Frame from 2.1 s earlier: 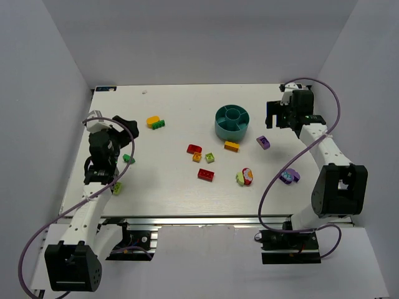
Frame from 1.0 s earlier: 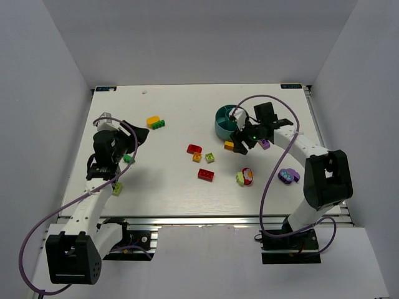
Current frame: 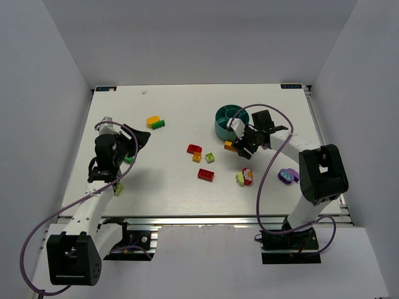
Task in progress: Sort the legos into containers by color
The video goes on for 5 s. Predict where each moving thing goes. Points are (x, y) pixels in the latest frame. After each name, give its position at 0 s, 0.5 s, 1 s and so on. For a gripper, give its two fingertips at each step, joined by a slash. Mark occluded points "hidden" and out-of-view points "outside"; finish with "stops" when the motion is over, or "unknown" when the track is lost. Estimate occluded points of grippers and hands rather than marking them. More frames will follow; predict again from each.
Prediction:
long orange-yellow brick: (232, 146) (232, 146) (231, 147) (229, 147) (229, 123) (244, 100) (241, 99) (238, 103) hidden hidden (238, 113)
robot's left gripper: (140, 141)/(149, 133) (140, 142)/(149, 135) (140, 142)/(149, 135) (141, 141)/(150, 134) (146, 140)/(154, 133) (148, 142)/(157, 135) (148, 142)/(157, 135) (150, 141)/(158, 133) (150, 137)/(158, 129) (150, 127)/(150, 127) (143, 131)/(155, 124)
robot's right gripper: (239, 154)/(245, 142) (240, 156)/(245, 144) (234, 154)/(238, 144) (231, 151)/(233, 147) (234, 123)/(237, 119) (243, 105)/(247, 103) (240, 104)/(244, 102) (239, 108)/(242, 106) (236, 110)/(244, 105) (242, 104)/(243, 103) (234, 119)/(243, 105)

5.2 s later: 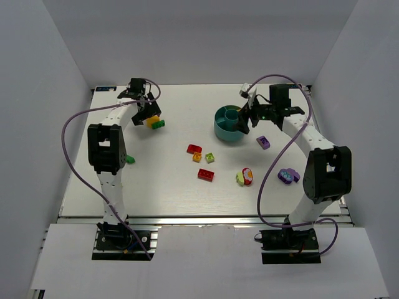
rounded yellow brick: (153, 121) (153, 121) (154, 122) (164, 122) (175, 122) (177, 122) (178, 121) (179, 120) (180, 123) (183, 127) (184, 129)
long green brick: (158, 125) (158, 125) (159, 125) (170, 123) (181, 121) (183, 120) (185, 119) (186, 119) (187, 122) (189, 126) (190, 129)
robot's left gripper: (143, 123)/(157, 116) (145, 124)/(160, 117) (148, 125)/(160, 120) (158, 120)/(168, 110) (177, 129)/(183, 117) (179, 125)/(183, 112) (182, 125)/(186, 112) (182, 124)/(186, 111) (182, 127)/(186, 114) (184, 131)/(189, 119) (184, 134)/(189, 122)
robot's right gripper: (232, 126)/(239, 112) (232, 132)/(239, 118) (231, 133)/(239, 120) (203, 137)/(211, 130) (184, 124)/(195, 123) (181, 122)/(192, 122) (180, 119)/(190, 118) (182, 117)/(187, 117) (184, 121)/(188, 121) (187, 125)/(192, 125) (188, 128)/(192, 128)

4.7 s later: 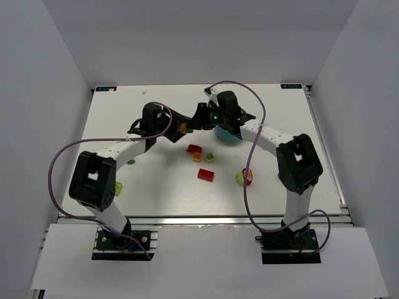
rounded yellow brick: (183, 128) (184, 130) (177, 127) (176, 127) (179, 123) (181, 121) (198, 113) (231, 100) (234, 99) (232, 103) (233, 105)
long green brick: (190, 127) (190, 129) (204, 151) (217, 166) stops
robot's left gripper: (184, 131)/(189, 119) (184, 134)/(189, 121) (174, 132)/(179, 119) (174, 132)/(179, 120) (179, 129)/(183, 117) (184, 125)/(186, 112) (184, 123)/(185, 110) (174, 120)/(178, 106) (156, 127)/(160, 113) (156, 133)/(161, 119) (157, 134)/(162, 120)
robot's right gripper: (187, 126)/(192, 125) (188, 128)/(192, 128) (190, 125)/(196, 125) (189, 129)/(198, 127) (183, 128)/(192, 123) (177, 121)/(187, 118) (180, 118)/(185, 117) (194, 116)/(199, 114) (234, 98)/(239, 94) (232, 102)/(237, 97) (230, 106)/(234, 101)

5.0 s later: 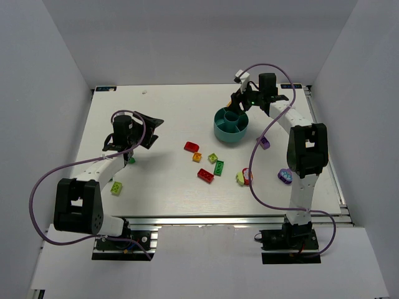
rounded yellow brick: (233, 105) (233, 104) (234, 103) (234, 104) (233, 105) (233, 106) (232, 106) (231, 106) (233, 110) (234, 114) (234, 114)
robot's left gripper: (157, 135)/(162, 121) (157, 135)/(162, 121) (157, 135)/(162, 121) (158, 135)/(163, 121) (158, 135)/(163, 121) (158, 136)/(163, 122) (158, 136)/(163, 122) (158, 135)/(163, 121) (158, 137)/(163, 123) (163, 131)/(163, 131) (171, 152)/(180, 146)
robot's right gripper: (228, 108)/(235, 100) (229, 107)/(233, 102) (231, 102)/(235, 98) (230, 104)/(234, 100) (229, 104)/(233, 101) (230, 105)/(233, 102) (230, 103)/(234, 99) (229, 104)/(233, 101) (226, 110)/(235, 103) (233, 102)/(235, 97) (204, 170)/(204, 153)

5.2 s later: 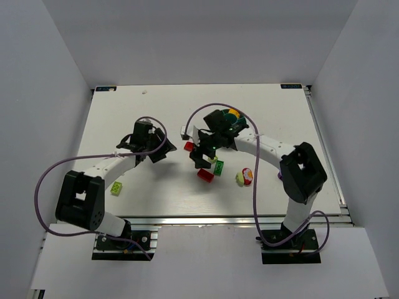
small orange brick: hidden (197, 157) (197, 157) (206, 140) (231, 107) (242, 108) (239, 111) (238, 113) stops
robot's left gripper: (166, 155)/(176, 148) (160, 159)/(170, 152) (160, 160)/(170, 152) (160, 160)/(170, 152) (161, 159)/(171, 151) (163, 157)/(172, 149) (163, 157)/(173, 149) (164, 157)/(173, 150) (164, 158)/(174, 150) (164, 158)/(174, 150) (159, 151)/(167, 145)
robot's right gripper: (195, 167)/(198, 150) (190, 160)/(195, 145) (194, 160)/(198, 150) (193, 157)/(195, 152) (233, 104)/(238, 101) (242, 107)/(247, 106) (239, 110)/(243, 108) (236, 111)/(240, 110) (233, 111)/(241, 109) (233, 110)/(244, 105) (243, 109)/(243, 109)

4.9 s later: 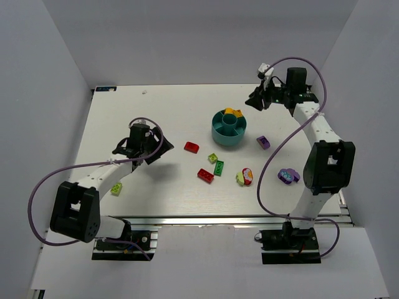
small green brick: hidden hidden hidden (129, 159) (139, 149) (150, 139) (186, 115) (209, 109) (217, 112) (218, 120) (218, 125)
robot's left gripper: (159, 155)/(172, 146) (143, 148)/(146, 145) (118, 167)/(131, 154) (119, 164)/(129, 152) (124, 158)/(127, 154) (137, 143)/(141, 139) (187, 111)/(190, 110) (210, 105)/(213, 105) (214, 109)/(218, 110) (211, 111)/(220, 112) (185, 111)/(185, 111)
robot's right gripper: (244, 102)/(248, 97) (236, 158)/(243, 143) (235, 142)/(236, 140) (229, 142)/(234, 133) (232, 142)/(236, 134) (236, 134)/(238, 131) (243, 121)/(243, 121) (247, 123)/(247, 123) (249, 123)/(249, 123) (247, 125)/(251, 121) (233, 149)/(237, 132)

